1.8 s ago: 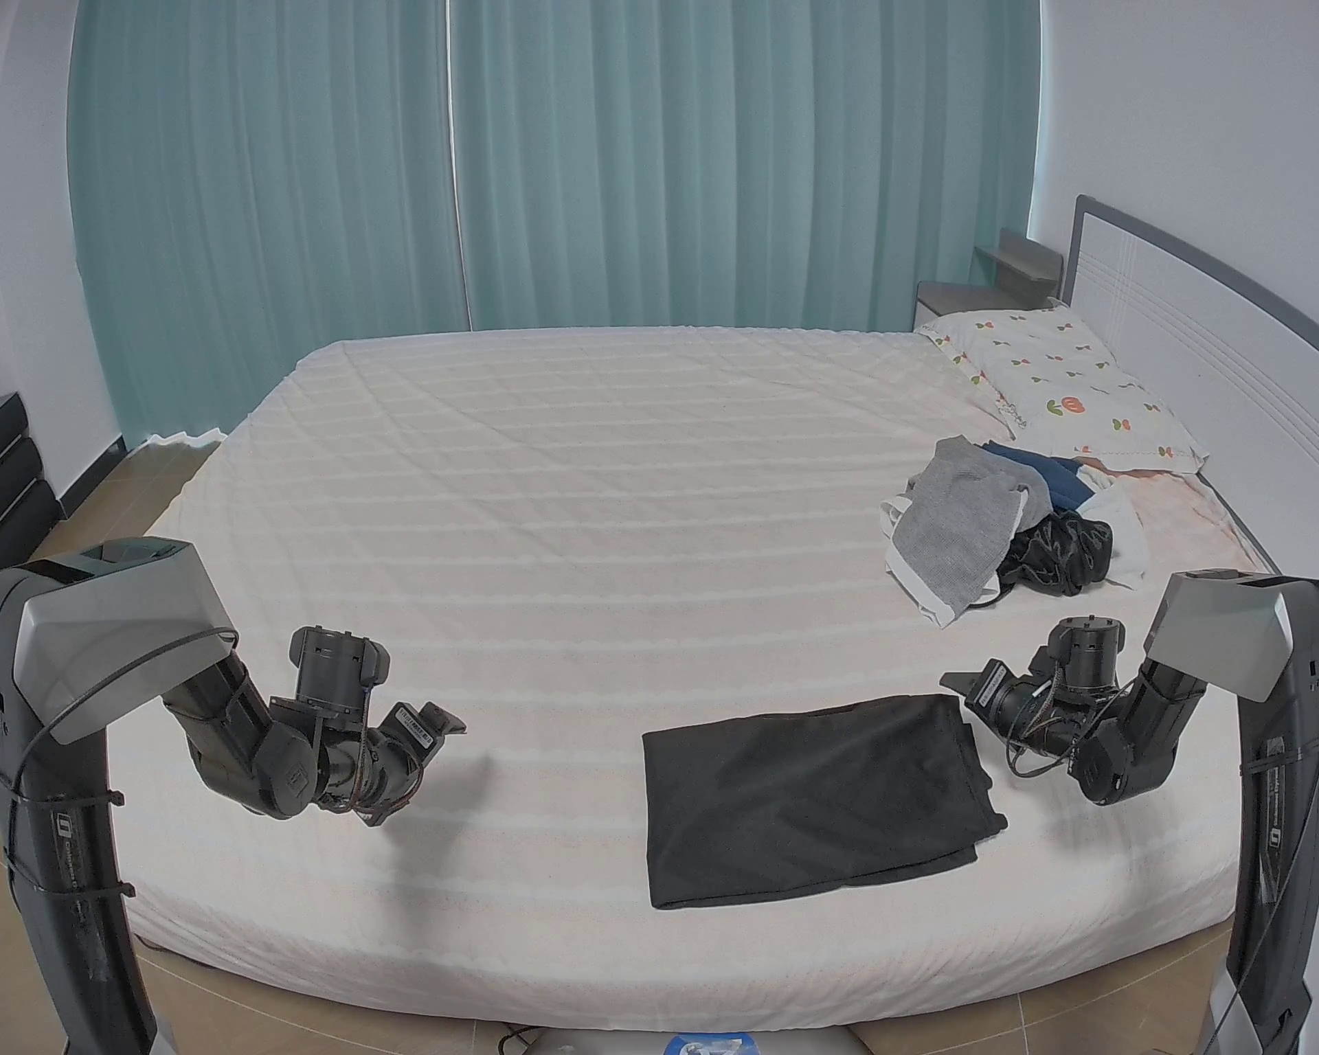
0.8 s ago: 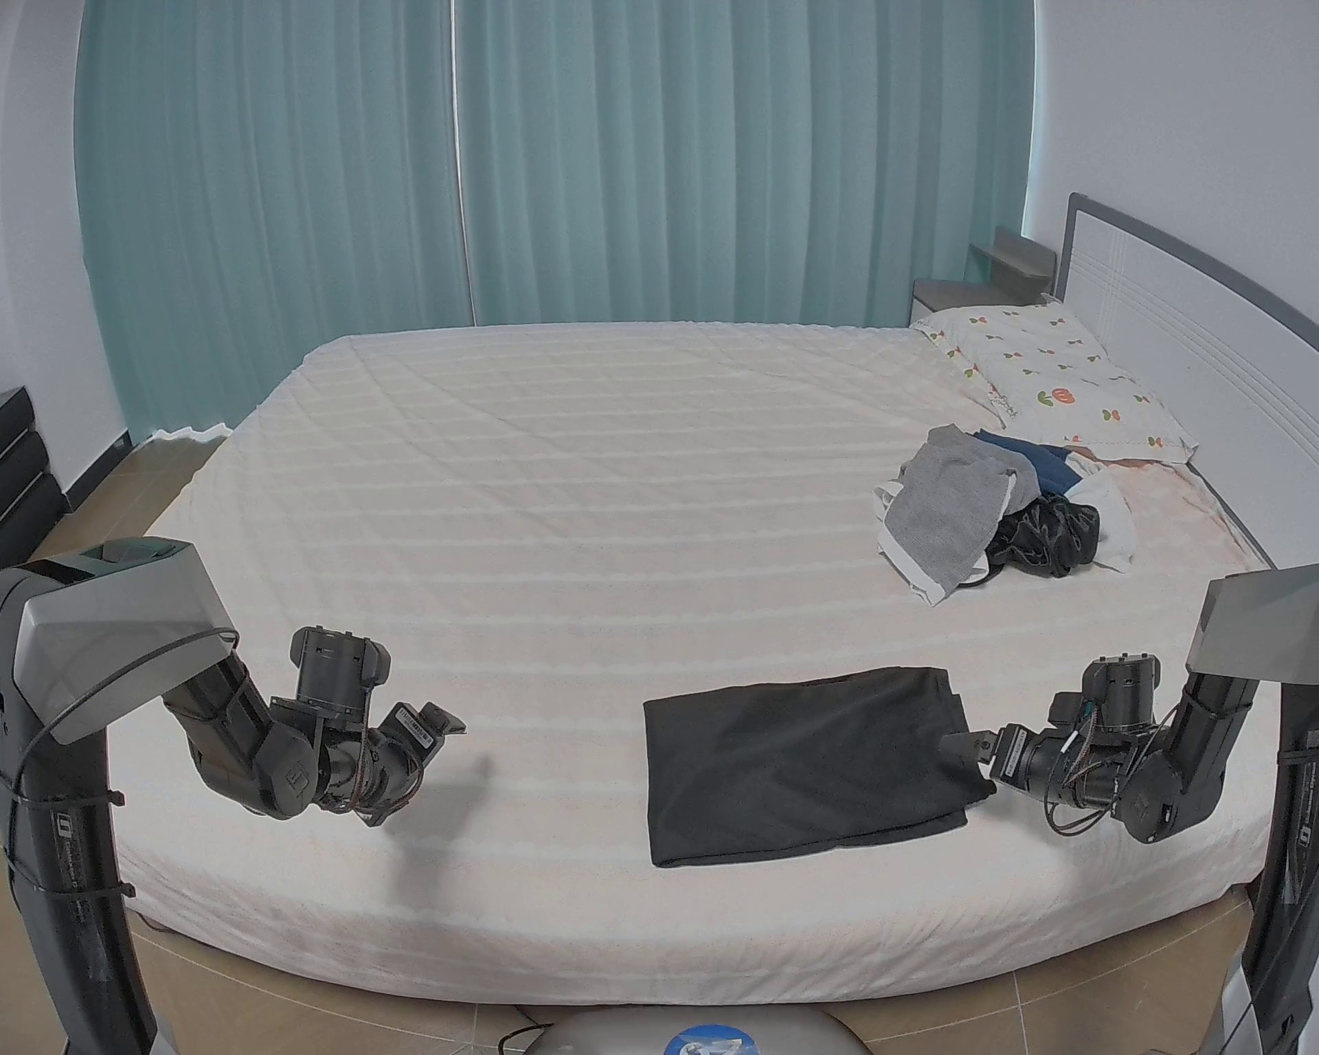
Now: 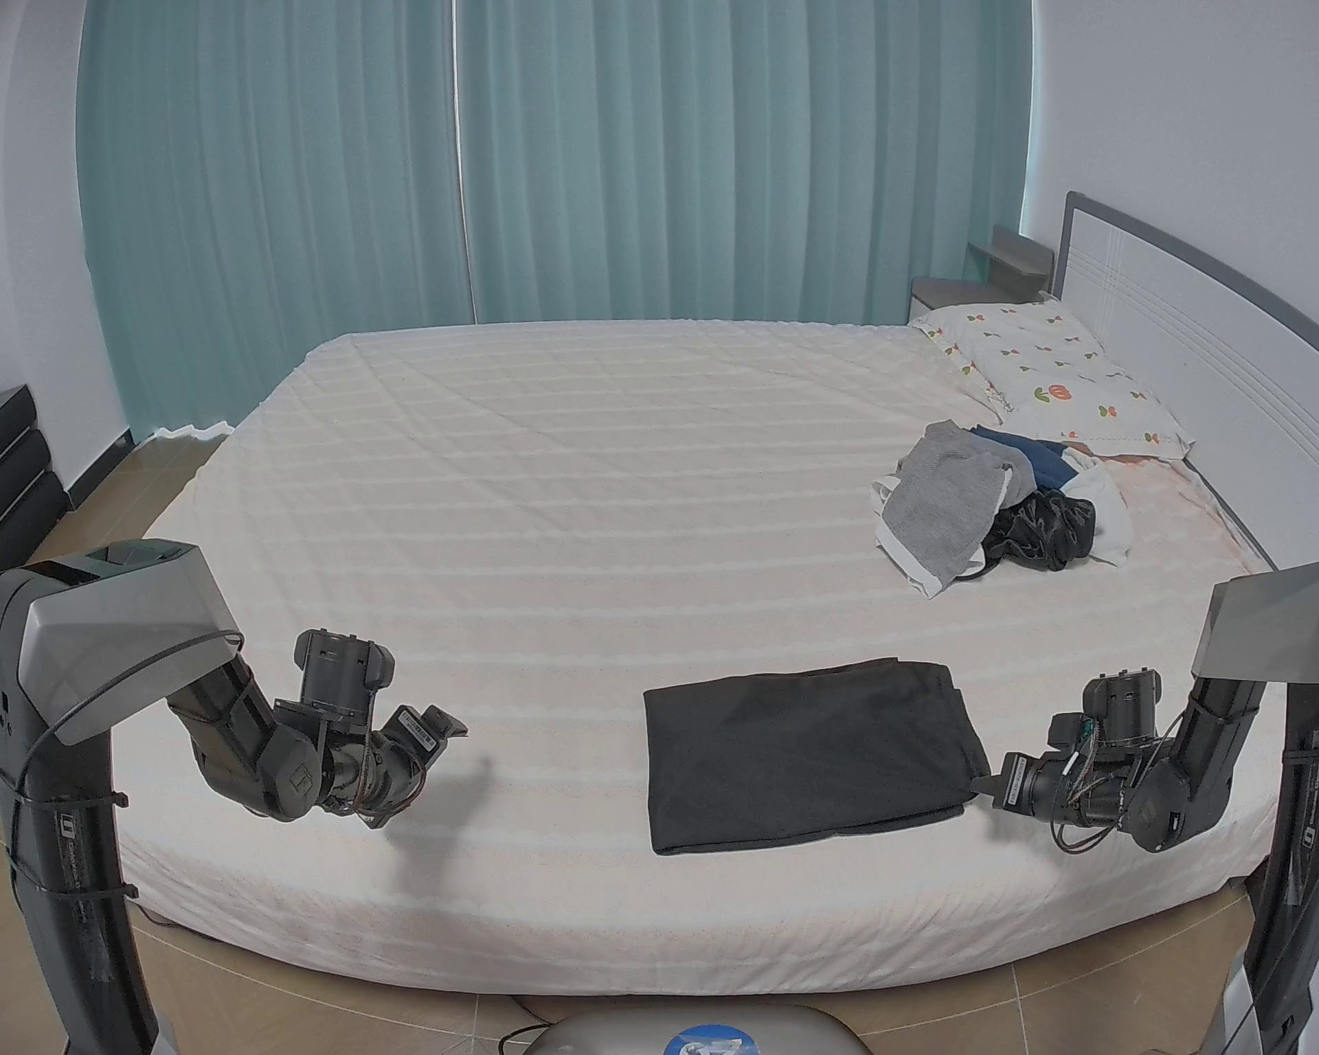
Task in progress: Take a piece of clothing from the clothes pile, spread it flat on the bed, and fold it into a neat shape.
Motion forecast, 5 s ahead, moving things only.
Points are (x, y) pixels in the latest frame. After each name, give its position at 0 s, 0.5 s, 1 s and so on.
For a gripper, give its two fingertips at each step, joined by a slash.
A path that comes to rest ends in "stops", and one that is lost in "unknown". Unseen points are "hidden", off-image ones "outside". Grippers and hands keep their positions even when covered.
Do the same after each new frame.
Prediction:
folded black shorts: (810, 756) (810, 756) (810, 756) (811, 761) (815, 786) (816, 791) (816, 790) (813, 778) (802, 748) (761, 748) (717, 754)
robot's left gripper: (407, 798)/(463, 730) (409, 798)/(464, 730) (409, 797)/(464, 728) (407, 799)/(463, 731) (407, 800)/(464, 734) (407, 801)/(464, 734) (407, 801)/(464, 734) (409, 801)/(466, 734) (421, 793)/(478, 725) (436, 795)/(496, 728) (454, 788)/(517, 722)
robot's right gripper: (977, 779)/(980, 780) (955, 768)/(1010, 781) (952, 664)/(997, 707) (933, 645)/(973, 694) (947, 676)/(950, 679) (962, 669)/(964, 672) (950, 647)/(986, 689) (972, 651)/(1008, 702) (966, 656)/(1002, 707) (959, 660)/(996, 710) (958, 665)/(995, 715)

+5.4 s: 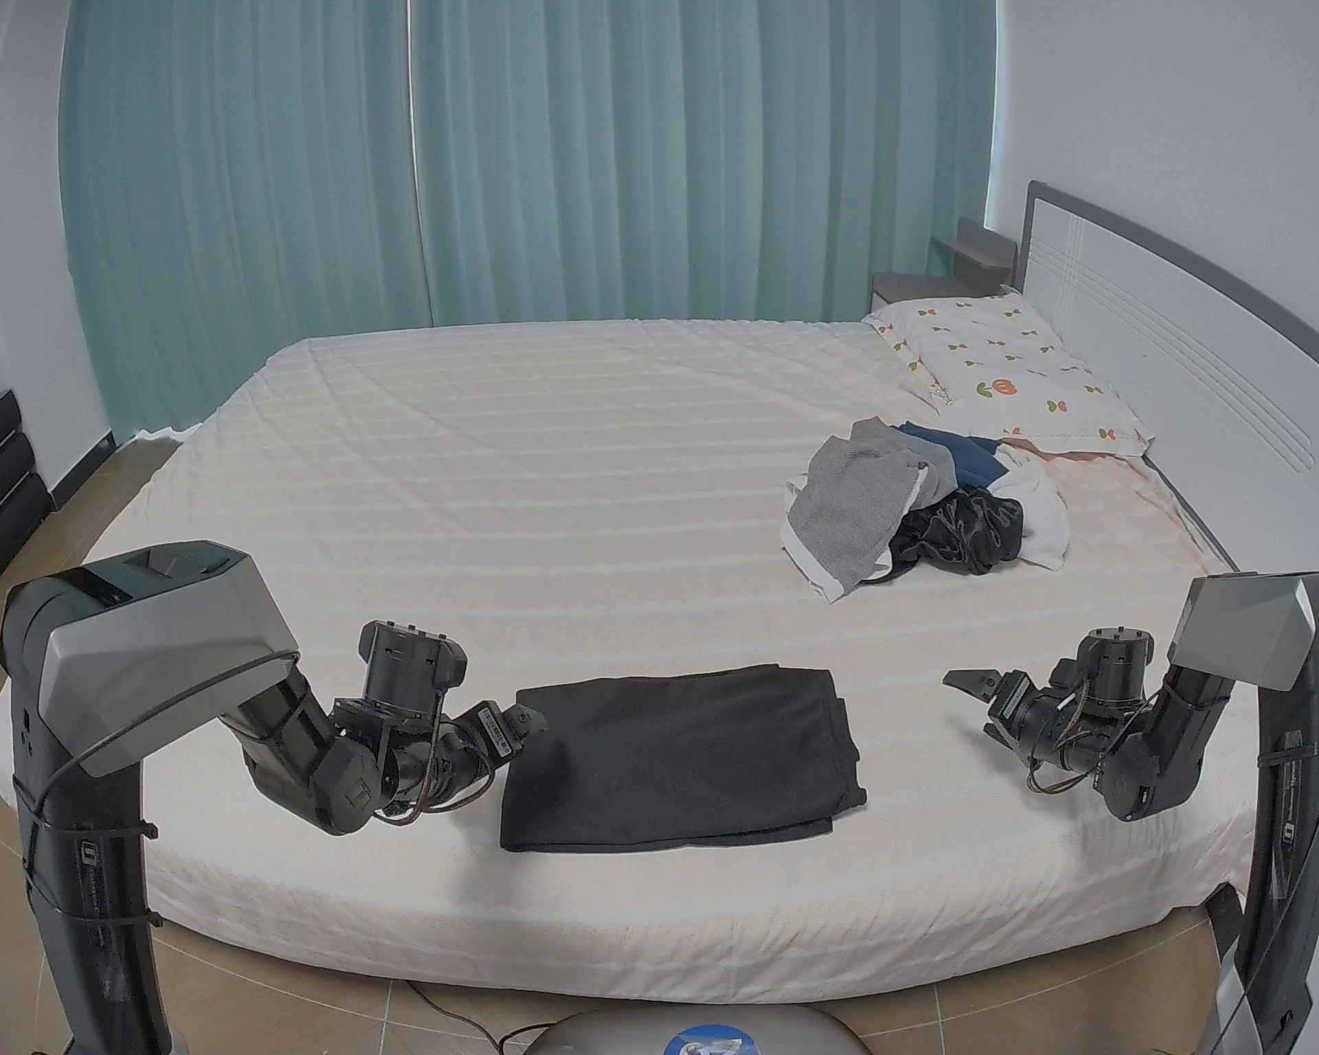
folded black shorts: (682, 758) (682, 758) (682, 758) (682, 758) (681, 758) (684, 760) (692, 762) (692, 769) (692, 775) (696, 781) (700, 788)
robot's left gripper: (463, 768)/(539, 721) (487, 773)/(560, 732) (499, 782)/(573, 744) (526, 766)/(543, 757) (525, 768)/(530, 765) (519, 761)/(524, 759) (518, 760)/(523, 758) (516, 766)/(521, 763) (515, 775)/(520, 772) stops
robot's right gripper: (952, 671)/(990, 720) (940, 685)/(979, 733) stops

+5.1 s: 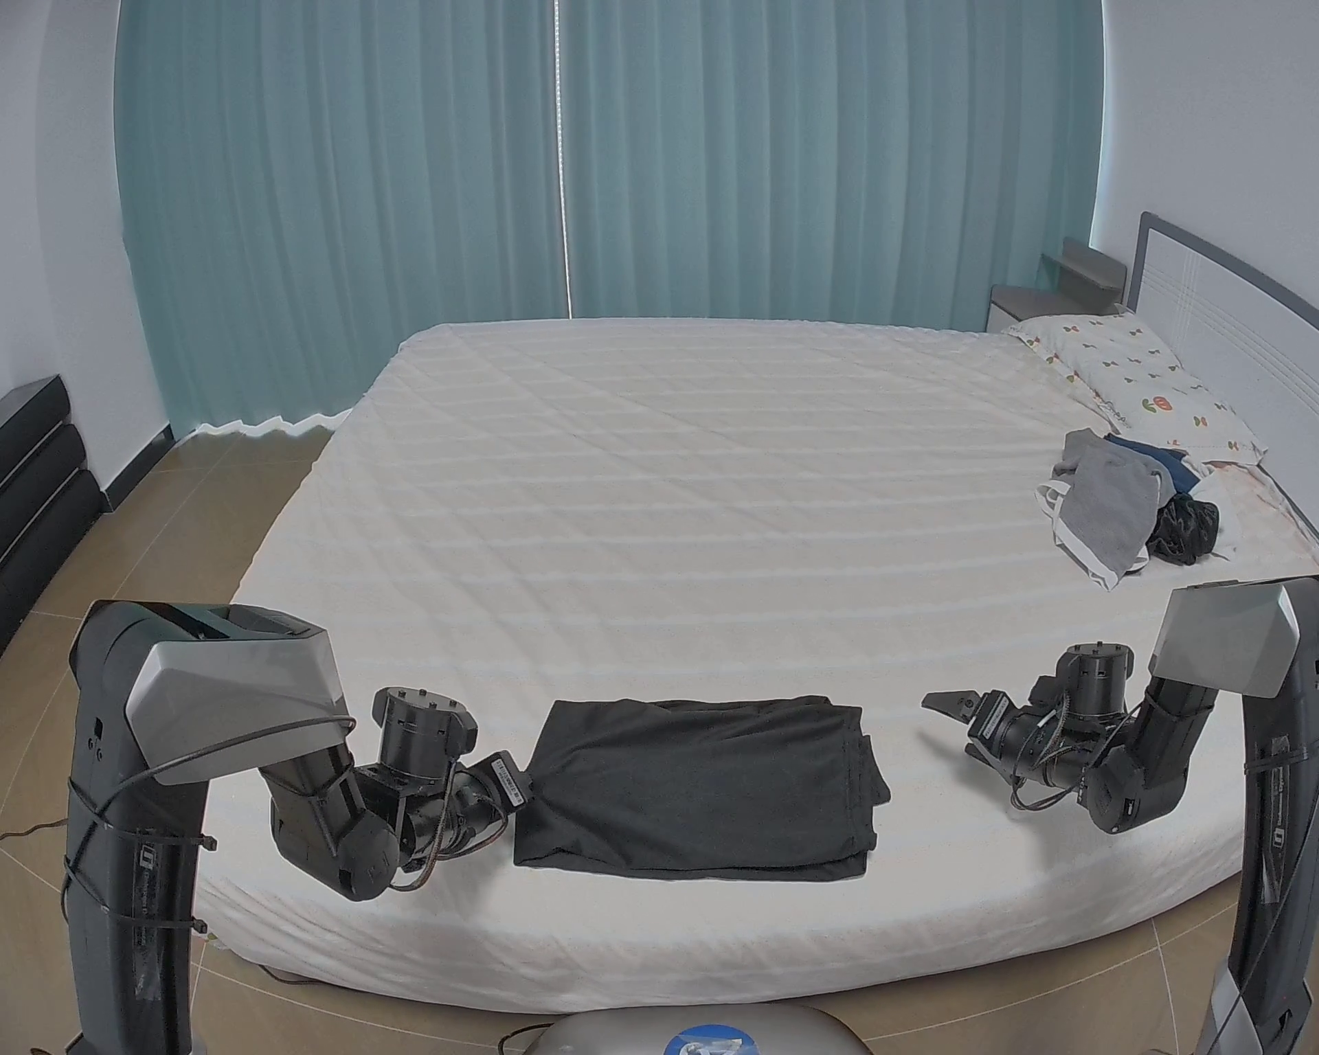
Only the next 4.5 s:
robot's left gripper: (507, 788)/(527, 778) (475, 807)/(548, 768) (419, 753)/(491, 715) (320, 683)/(397, 644) (169, 612)/(258, 586) (44, 708)/(134, 726) (30, 848)/(126, 885) (54, 865)/(154, 927) (78, 884)/(175, 946) (74, 884)/(170, 942)
robot's right gripper: (934, 693)/(974, 740) (937, 687)/(977, 734) (953, 638)/(997, 684) (977, 592)/(1032, 627) (1089, 580)/(1146, 593) (1190, 729)/(1240, 702) (1183, 938)/(1252, 875) (1238, 897)/(1312, 847) stops

